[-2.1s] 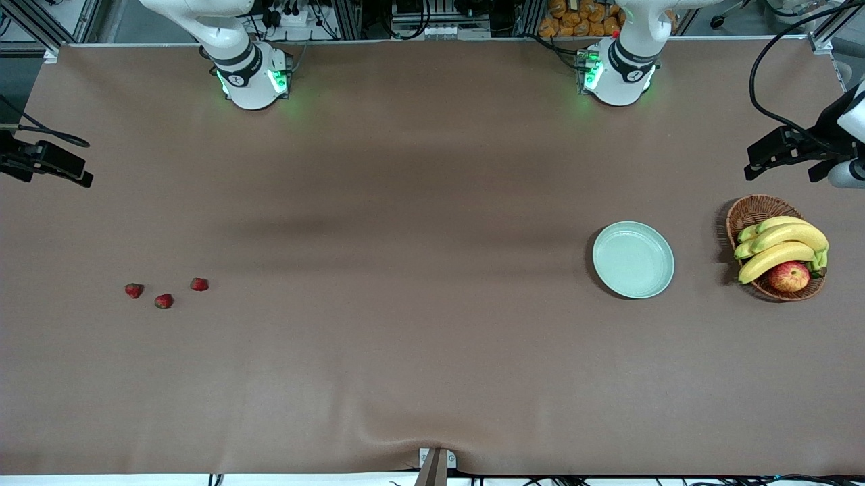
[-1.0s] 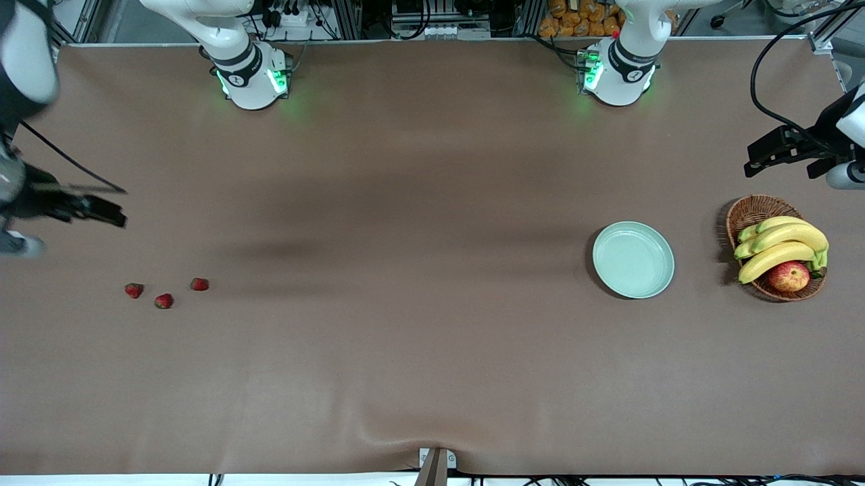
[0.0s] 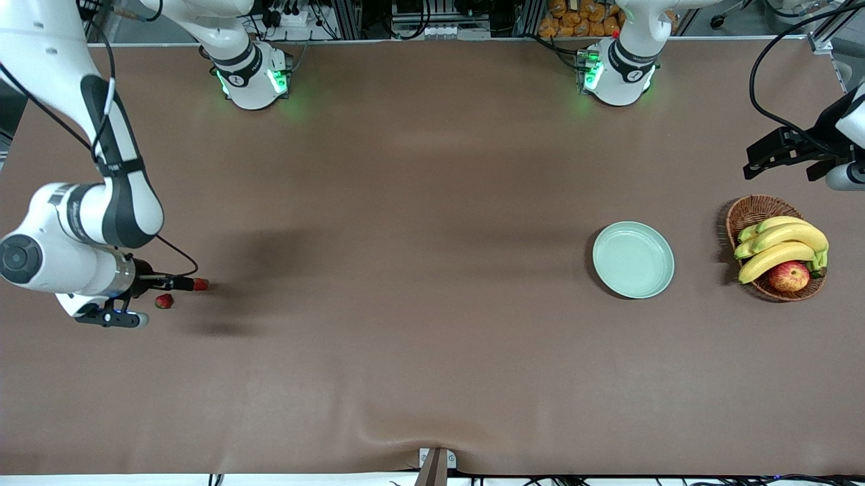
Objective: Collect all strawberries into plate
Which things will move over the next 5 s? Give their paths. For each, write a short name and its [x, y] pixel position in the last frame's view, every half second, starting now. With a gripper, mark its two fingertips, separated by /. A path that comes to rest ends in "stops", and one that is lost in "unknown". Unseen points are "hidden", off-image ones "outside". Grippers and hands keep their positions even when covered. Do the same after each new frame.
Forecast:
robot's left gripper: [748, 175]/[806, 176] [743, 177]/[802, 178] [738, 177]/[796, 179] [734, 181]/[791, 183] [734, 183]/[791, 185] [732, 189]/[789, 191] [728, 190]/[783, 192] [725, 191]/[780, 193] [725, 196]/[780, 198] [722, 199]/[776, 201] [713, 199]/[766, 202]
robot's right gripper: [153, 283]/[190, 286] [162, 290]/[196, 293] [175, 286]/[208, 289] [179, 283]/[212, 286] [194, 279]/[211, 281] [191, 282]/[202, 283] [192, 289]/[204, 288] [264, 291]/[277, 287] [399, 270]/[410, 264] [456, 255]/[467, 250] [425, 279]/[459, 267]

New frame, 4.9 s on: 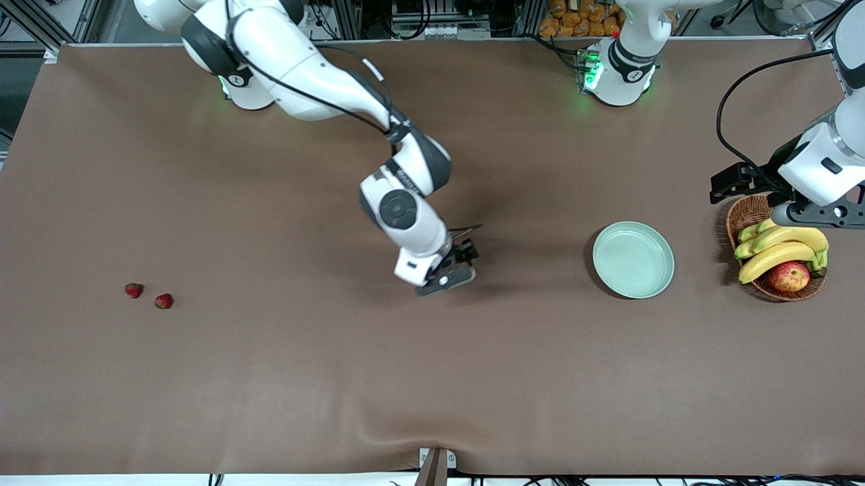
red strawberry: [164, 301] [164, 301] [164, 301] [164, 301] hidden hidden [219, 325] hidden hidden hidden [474, 289]
robot's left gripper: [714, 200]/[767, 202] [708, 199]/[761, 202] [640, 217]/[688, 217] [507, 246]/[548, 238] [461, 272]/[495, 261] [459, 276]/[490, 266] [468, 278]/[487, 272] [476, 286]/[488, 282] [528, 296]/[540, 291] [598, 270]/[610, 266] [629, 264]/[641, 261]
robot's right gripper: [439, 274]/[468, 263] [310, 302]/[348, 298] [163, 317]/[201, 315] [143, 305]/[178, 305] [147, 297]/[179, 298] [161, 298]/[172, 298] [191, 319]/[202, 316] [298, 319]/[309, 311] [394, 289]/[405, 283] [453, 268]/[464, 264] [441, 282]/[471, 271]

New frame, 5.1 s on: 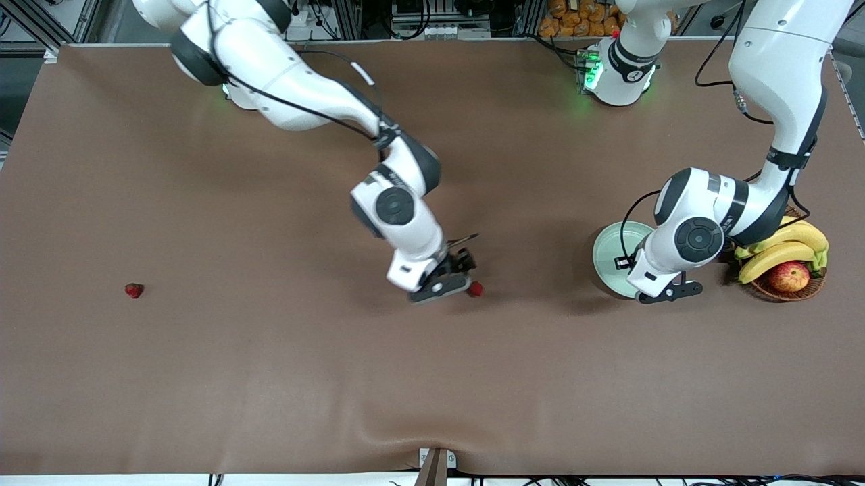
red strawberry: [474, 289] [472, 304] [472, 306] [472, 306] hidden hidden hidden hidden hidden hidden hidden
red strawberry: [134, 290] [134, 290] hidden [134, 290] [134, 290] [134, 290] [134, 290] [159, 296] [234, 315] hidden hidden
robot's left gripper: [630, 264]/[642, 261] [623, 268]/[652, 263] [556, 276]/[592, 263] [478, 291]/[508, 271] [466, 316]/[486, 301] [462, 317]/[477, 305] [473, 312]/[483, 305] [556, 304]/[569, 299] [623, 271]/[637, 270] [639, 264]/[658, 264] [608, 270]/[647, 265]
robot's right gripper: [431, 287]/[464, 275] [293, 318]/[334, 317] [150, 311]/[192, 310] [96, 297]/[131, 295] [108, 292]/[142, 289] [113, 292]/[146, 289] [127, 290]/[143, 288] [146, 300]/[158, 298] [243, 316]/[255, 310] [393, 291]/[404, 284] [445, 275]/[457, 270]

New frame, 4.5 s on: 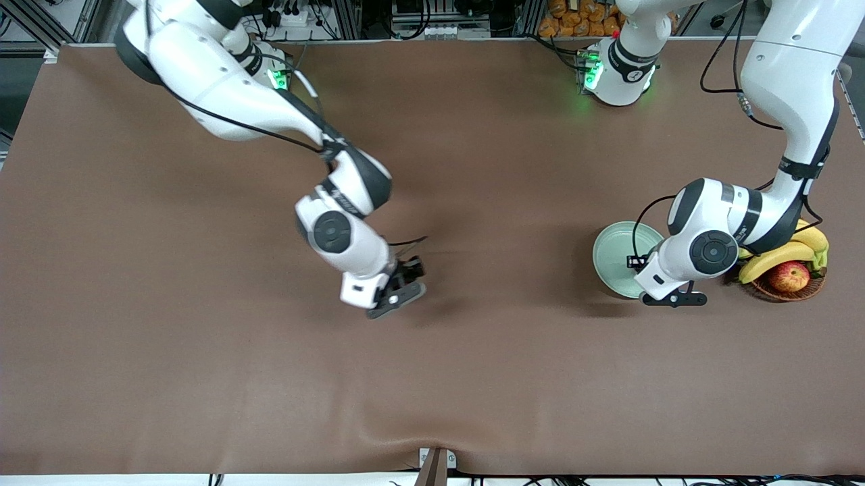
robot's left gripper: [638, 264]/[659, 264] [603, 271]/[642, 266] [532, 276]/[568, 264] [472, 285]/[498, 271] [450, 278]/[470, 267] [457, 278]/[467, 272] [516, 295]/[527, 290] [598, 275]/[610, 272] [625, 262]/[644, 258] [657, 251]/[701, 237] [684, 226]/[735, 209]
robot's right gripper: [400, 290]/[411, 283] [447, 274]/[459, 268] [423, 293]/[455, 282] [299, 323]/[340, 315] [169, 280]/[215, 274] [72, 225]/[124, 221] [35, 178]/[89, 177] [34, 163]/[87, 165] [23, 165]/[78, 167] [22, 169]/[76, 173] [20, 171]/[73, 179]

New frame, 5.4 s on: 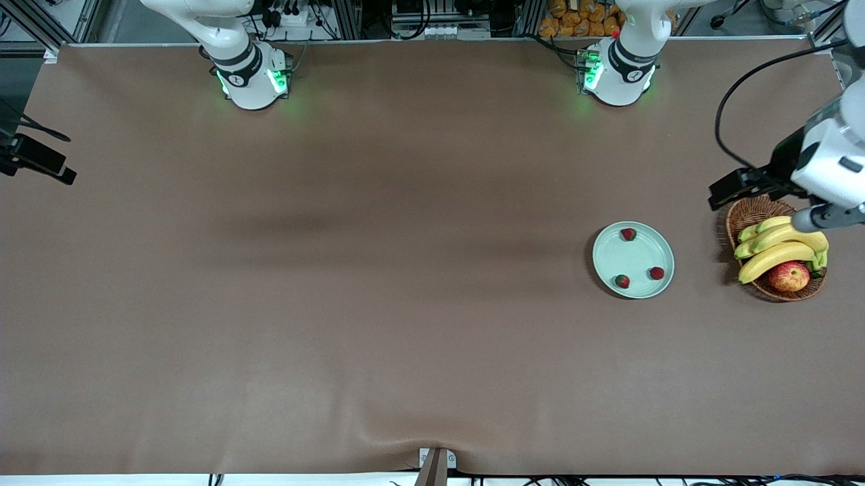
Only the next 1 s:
robot's left gripper: [713, 206]/[766, 196] [738, 192]/[793, 187] [740, 191]/[795, 187]

